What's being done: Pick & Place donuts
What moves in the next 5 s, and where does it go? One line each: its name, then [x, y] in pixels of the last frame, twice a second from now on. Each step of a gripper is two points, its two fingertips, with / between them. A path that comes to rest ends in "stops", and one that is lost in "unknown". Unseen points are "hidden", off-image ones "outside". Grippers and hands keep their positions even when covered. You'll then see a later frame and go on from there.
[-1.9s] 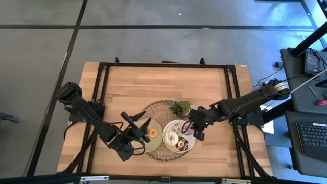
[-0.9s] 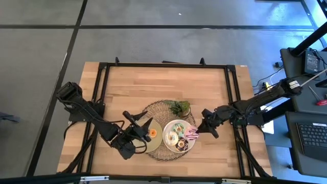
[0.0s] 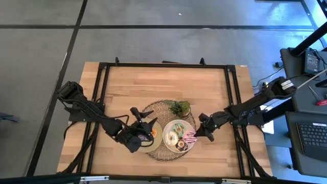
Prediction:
robot's left gripper: [154, 111]/[157, 117] [154, 111]/[157, 117] [154, 111]/[157, 117] [154, 111]/[157, 117] [154, 111]/[157, 117] [154, 112]/[158, 118] [154, 112]/[158, 118] [155, 118]/[158, 125] [144, 115]/[145, 121] [136, 106]/[136, 112] [133, 104]/[132, 110]
robot's right gripper: [194, 136]/[194, 135] [192, 136]/[192, 136] [193, 137]/[192, 135] [194, 137]/[194, 134] [193, 136]/[193, 133] [192, 135]/[192, 131] [191, 132]/[191, 129] [190, 117]/[191, 113] [197, 114]/[197, 109] [198, 113]/[198, 108] [200, 109]/[200, 105]

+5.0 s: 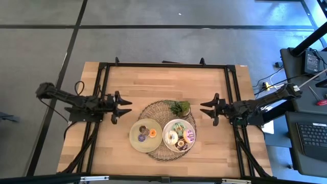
robot's left gripper: [133, 104]/[132, 110] [131, 100]/[131, 106] [129, 98]/[129, 104] stops
robot's right gripper: [200, 109]/[200, 105] [202, 107]/[203, 102] [205, 106]/[206, 101] [206, 103]/[207, 98] stops

